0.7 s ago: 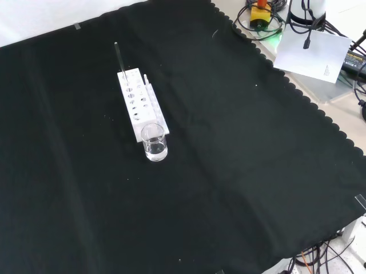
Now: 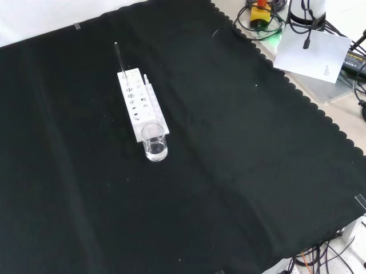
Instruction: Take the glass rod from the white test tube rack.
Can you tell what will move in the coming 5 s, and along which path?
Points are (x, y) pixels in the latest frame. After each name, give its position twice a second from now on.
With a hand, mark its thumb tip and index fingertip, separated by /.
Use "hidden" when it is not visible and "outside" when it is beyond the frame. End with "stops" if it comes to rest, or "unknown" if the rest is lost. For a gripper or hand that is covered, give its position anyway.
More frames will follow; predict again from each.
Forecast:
white robot hand: outside outside outside outside (102, 3)/(145, 14) (85, 18)/(127, 28) (85, 37)/(125, 42) (91, 46)/(128, 51) (99, 50)/(128, 52) (106, 54)/(128, 54) (107, 55)/(126, 55)

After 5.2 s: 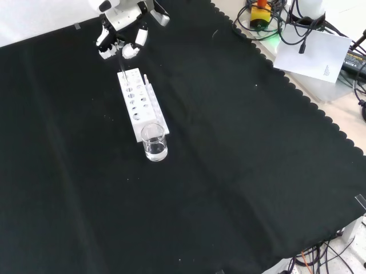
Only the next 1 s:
glass rod: (124, 70) (123, 68) (121, 59)
white robot hand: (107, 56)/(126, 55) (114, 56)/(124, 56) (111, 42)/(121, 42)

